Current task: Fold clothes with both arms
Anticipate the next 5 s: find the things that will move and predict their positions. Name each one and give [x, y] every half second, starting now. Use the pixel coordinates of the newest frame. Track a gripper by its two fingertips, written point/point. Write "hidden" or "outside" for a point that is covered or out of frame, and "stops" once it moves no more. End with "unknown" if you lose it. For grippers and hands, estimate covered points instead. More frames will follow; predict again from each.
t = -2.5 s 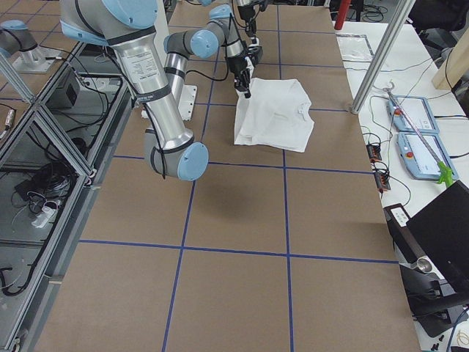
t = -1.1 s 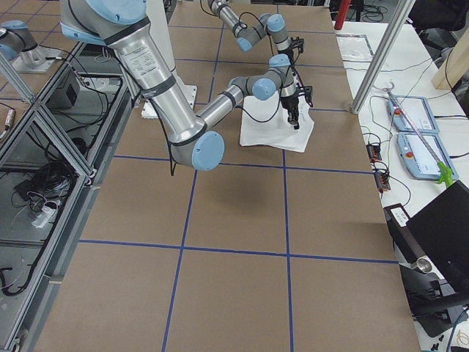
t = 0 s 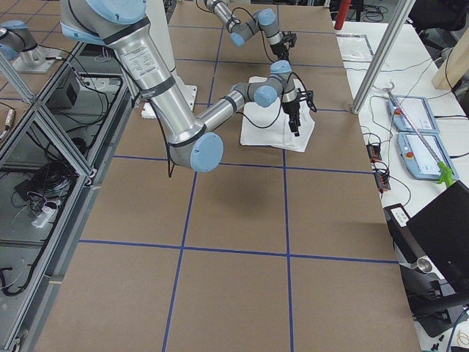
white shirt: [276, 114] [276, 114] [276, 114] [276, 114] [279, 106] [282, 98] [284, 90] [293, 87] [298, 87] stops
robot's left gripper: [289, 67]/[286, 75] [265, 70]/[262, 78] [258, 75]/[254, 81] [256, 79]/[254, 82] [253, 81]/[253, 82] [258, 77]/[258, 77] [289, 57]/[289, 57] [314, 57]/[314, 57] [319, 55]/[317, 60] [312, 50]/[308, 59] [308, 54]/[304, 63]
robot's right gripper: [298, 128]/[297, 136] [295, 122]/[294, 134] [295, 122]/[294, 134] [295, 122]/[293, 134] [294, 122]/[293, 134] [293, 122]/[292, 134] [291, 121]/[290, 133] [288, 115]/[286, 127] [283, 109]/[280, 121] [280, 101]/[276, 113] [279, 102]/[276, 112]

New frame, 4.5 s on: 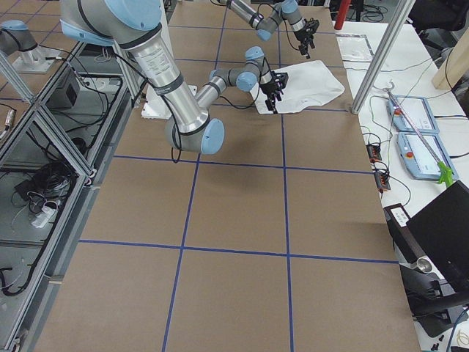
white shirt: [298, 88] [298, 88] [298, 88] [298, 88] [298, 88] [298, 88] [298, 88] [298, 88] [298, 88] [291, 93] [282, 99]
robot's right gripper: [280, 101]/[276, 112] [279, 102]/[276, 112] [277, 105]/[274, 113] [277, 105]/[274, 113] [277, 106]/[274, 114] [276, 107]/[274, 114] [276, 108]/[274, 113] [275, 107]/[274, 108] [274, 110]/[274, 110] [257, 119]/[257, 119] [239, 116]/[239, 117]

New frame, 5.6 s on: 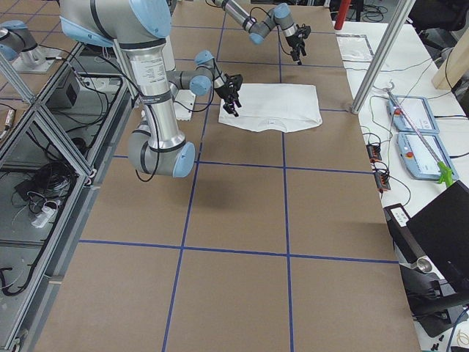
green-handled reacher tool: [421, 137] [421, 137] [421, 137] [421, 137] [424, 134] [429, 126] [436, 104] [440, 91] stops
robot's right gripper: [240, 109]/[237, 116] [258, 98]/[254, 108] [280, 98]/[276, 107] [286, 109]/[283, 116] [282, 115]/[280, 120] [281, 117]/[280, 122] [282, 116]/[282, 121] [281, 119]/[281, 123] [277, 130]/[278, 133] [276, 129]/[278, 133] [266, 110]/[266, 116]

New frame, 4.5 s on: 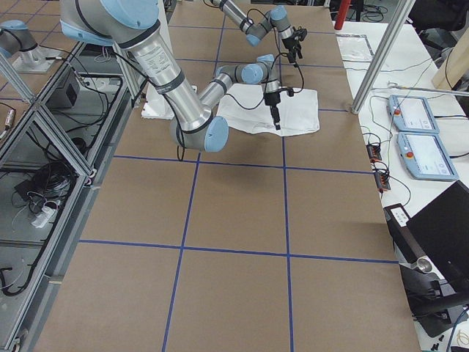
green-handled reacher tool: [440, 91] [440, 91] [440, 91] [440, 90] [447, 85] hidden hidden hidden hidden hidden hidden
robot's left gripper: [301, 60]/[296, 68] [300, 60]/[296, 68] [300, 60]/[296, 68] [300, 60]/[296, 68] [300, 60]/[295, 69] [300, 60]/[295, 68] [291, 57]/[287, 63] [266, 57]/[263, 60] [242, 72]/[241, 74] [230, 80]/[229, 83] [228, 84]/[227, 87]
robot's right gripper: [276, 127]/[278, 131] [265, 109]/[264, 116] [246, 109]/[244, 115] [239, 113]/[237, 118] [234, 121]/[232, 124] [229, 122]/[227, 127] [230, 108]/[228, 119] [231, 107]/[226, 121] [226, 105]/[219, 120] stops

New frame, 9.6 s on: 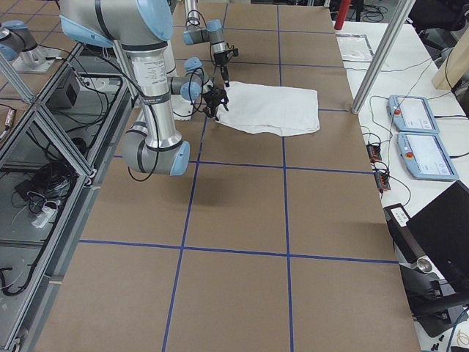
white shirt: [269, 109] [269, 109] [269, 109] [262, 107] [249, 104] [237, 101] [244, 103] [251, 106] [257, 107] stops
robot's left gripper: [228, 88]/[228, 88] [228, 88]/[228, 88] [228, 87]/[228, 87] [227, 85]/[227, 85] [222, 70]/[222, 70] [216, 58]/[216, 58] [225, 61]/[225, 61] [254, 68]/[254, 68] [272, 80]/[272, 80] [274, 86]/[274, 86] [277, 81]/[276, 84]
robot's right gripper: [227, 112]/[218, 120] [227, 112]/[221, 118] [227, 113]/[222, 118] [227, 114]/[226, 114] [218, 99]/[218, 99] [209, 92]/[208, 92] [219, 91]/[219, 91] [240, 94]/[240, 95] [260, 106]/[260, 106] [269, 111]/[268, 111] [272, 110]/[270, 113]

